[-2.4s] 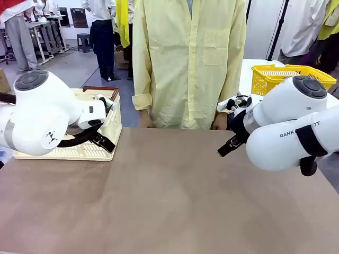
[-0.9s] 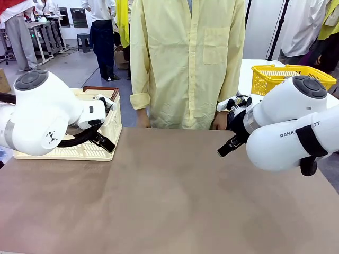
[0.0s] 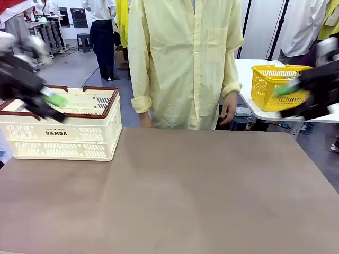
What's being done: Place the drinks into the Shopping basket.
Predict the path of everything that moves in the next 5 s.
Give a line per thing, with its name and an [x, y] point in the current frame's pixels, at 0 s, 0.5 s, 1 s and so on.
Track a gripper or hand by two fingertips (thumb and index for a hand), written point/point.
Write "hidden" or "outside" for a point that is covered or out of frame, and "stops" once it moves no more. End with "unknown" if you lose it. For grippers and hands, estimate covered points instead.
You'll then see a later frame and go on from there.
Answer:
blue drink can: hidden hidden hidden [288, 65] [193, 104] [174, 136] [155, 169] [144, 188] stops
hand on the left: [153, 131]/[148, 137] [157, 133]/[153, 139] [156, 132]/[152, 138] [183, 120]/[182, 126] [192, 106]/[193, 113] [179, 137]/[169, 145] [166, 167]/[145, 176] [158, 184]/[130, 194] [160, 178]/[131, 188] [162, 151]/[144, 158] [140, 125]/[138, 130]
hand on the right: [222, 116]/[221, 124] [295, 65]/[302, 66] [280, 79]/[290, 78] [281, 59]/[293, 52] [194, 96]/[198, 108] [202, 108]/[205, 117] [209, 120]/[213, 126] [211, 127]/[215, 131] [207, 127]/[211, 129] [204, 127]/[208, 130] [196, 129]/[201, 133]
robot's left gripper: [64, 110]/[68, 124] outside outside outside outside outside outside outside outside [44, 109]/[30, 130] [17, 118]/[5, 142]
robot's right gripper: [277, 116]/[274, 94] outside outside outside stops

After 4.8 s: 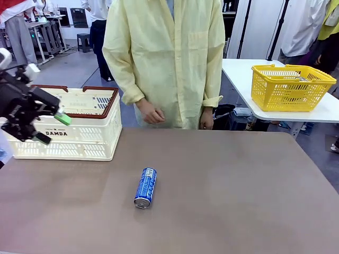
blue drink can: [145, 188] [145, 188] [145, 188] [145, 188] [145, 188] [145, 188] [145, 188] [145, 188] [147, 189] [142, 185] [129, 176]
green drink can: hidden hidden hidden hidden hidden hidden hidden [281, 61] [228, 88] [209, 115] [242, 142]
hand on the left: [164, 117]/[163, 121] [129, 129]/[126, 135] [132, 128]/[128, 135] [139, 129]/[135, 135] [154, 130]/[150, 137] [159, 130]/[155, 137] outside outside outside [205, 109]/[212, 123] [237, 134]/[245, 152]
hand on the right: [201, 129]/[207, 132] [193, 128]/[198, 133] [194, 128]/[200, 132] [203, 124]/[207, 127] [230, 106]/[232, 109] [295, 73]/[304, 74] [291, 72]/[303, 69] [280, 57]/[290, 50] [233, 81]/[238, 84] [206, 95]/[207, 105] outside
robot's left gripper: [66, 126]/[49, 144] outside [32, 118]/[17, 136] [141, 190]/[112, 189] [153, 201]/[124, 198] [158, 194]/[129, 189] [156, 187]/[130, 185] [164, 197]/[137, 196] [163, 198]/[137, 197] [158, 197]/[143, 197] [142, 177]/[126, 176]

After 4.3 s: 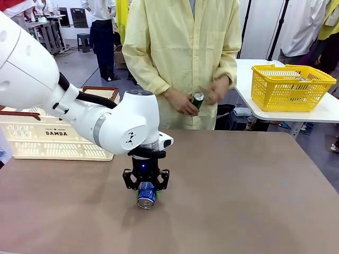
blue drink can: [148, 189] [135, 180] [121, 171] [113, 166] [108, 156] [90, 123] [73, 96] [73, 98] [79, 103] [84, 116] [87, 132]
green drink can: [196, 104] [229, 132] [262, 159] [281, 175] stops
hand on the left: [193, 99]/[199, 111] [224, 124]/[232, 140] [256, 149]/[265, 170] [272, 163]/[277, 185] [210, 134]/[207, 144] [151, 127]/[146, 133] [140, 129]/[136, 134] [137, 129]/[132, 135] [141, 130]/[137, 137] [152, 131]/[148, 137] [165, 131]/[161, 138]
hand on the right: [206, 95]/[207, 105] outside outside outside [220, 125]/[224, 130] [208, 129]/[213, 133] [200, 129]/[205, 133] [202, 130]/[207, 134] [205, 129]/[209, 133] [210, 125]/[212, 128] [222, 75]/[224, 77]
robot's left gripper: [160, 199]/[141, 198] [154, 186]/[138, 186] [132, 176]/[116, 174] [132, 176]/[116, 174] [120, 180]/[105, 176] [94, 128]/[80, 129] [78, 103]/[63, 107] [84, 106]/[70, 108] [86, 108]/[72, 110] [92, 121]/[79, 122] [94, 136]/[81, 136]

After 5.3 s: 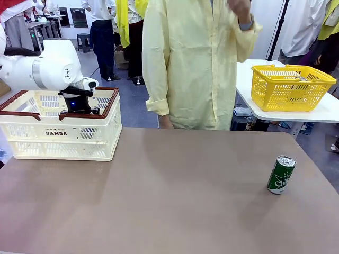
blue drink can: [88, 133] [89, 136] [90, 139] stops
blue and white drink can: hidden hidden hidden hidden hidden hidden hidden hidden [288, 72] [241, 96] [195, 120]
hand on the left: [174, 131]/[169, 138] [167, 131]/[162, 137] [159, 130]/[155, 137] [154, 130]/[150, 137] [154, 130]/[150, 137] [154, 131]/[150, 137] [155, 131]/[151, 137] [158, 129]/[155, 136] [162, 128]/[158, 134] [178, 120]/[174, 132] [195, 112]/[190, 130]
hand on the right: [230, 3]/[233, 0] [226, 52]/[229, 51] [221, 100]/[225, 103] [218, 130]/[222, 134] [218, 130]/[223, 133] [237, 106]/[244, 109] [261, 81]/[270, 81] [274, 75]/[283, 72] [286, 69]/[297, 63] [250, 91]/[258, 90] [214, 113]/[219, 117]
robot's left gripper: [95, 136]/[80, 137] [97, 129]/[76, 130] [82, 97]/[59, 102] outside outside outside stops
robot's right gripper: outside outside outside outside outside outside outside [324, 145]/[300, 133] [335, 139]/[306, 138] [330, 141]/[301, 140] [315, 150]/[286, 148]

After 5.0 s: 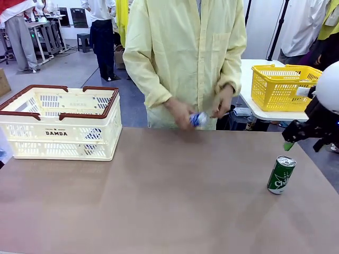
green drink can: [281, 175] [281, 175] [281, 175] [281, 175] [281, 175] [302, 144] [256, 138] [210, 131] [167, 127] [153, 141] [145, 149]
blue and white drink can: [195, 120] [164, 184] [157, 191] stops
hand on the left: [195, 112]/[190, 130] [175, 183]/[153, 192] [169, 191]/[144, 196] [171, 189]/[144, 197] [172, 188]/[144, 197] [173, 186]/[144, 196] [160, 165]/[139, 174] [146, 144]/[135, 152] [136, 128]/[131, 134] stops
hand on the right: [214, 113]/[219, 117] [219, 126]/[221, 130] [215, 128]/[220, 131] [215, 128]/[219, 131] [215, 128]/[219, 131] [215, 128]/[219, 131] [208, 128]/[213, 132] [202, 128]/[208, 132] [198, 128]/[203, 133] outside outside
robot's right gripper: [315, 150]/[286, 148] [297, 161]/[270, 160] [295, 172]/[267, 172] [289, 174]/[272, 174] [290, 174]/[272, 174] [311, 142]/[290, 140] [308, 145]/[288, 143] [235, 124]/[217, 122] [173, 128]/[158, 127] [150, 146]/[136, 147] [152, 148]/[137, 150]

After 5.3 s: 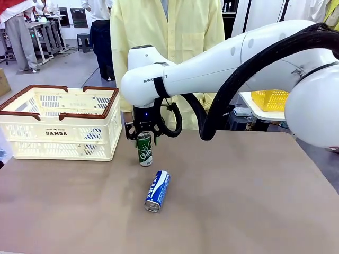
hand on the left: [135, 129]/[130, 135] [143, 128]/[139, 134] [152, 128]/[148, 134] [158, 128]/[153, 134] [160, 127]/[155, 133] stops
robot's left gripper: outside outside outside outside outside outside outside [86, 91]/[71, 98] [148, 123]/[127, 112] [146, 112]/[122, 107] [147, 110]/[123, 106]
robot's right gripper: [155, 146]/[137, 149] [160, 134]/[136, 137] [187, 89]/[161, 77] [296, 97]/[293, 60] outside outside stops

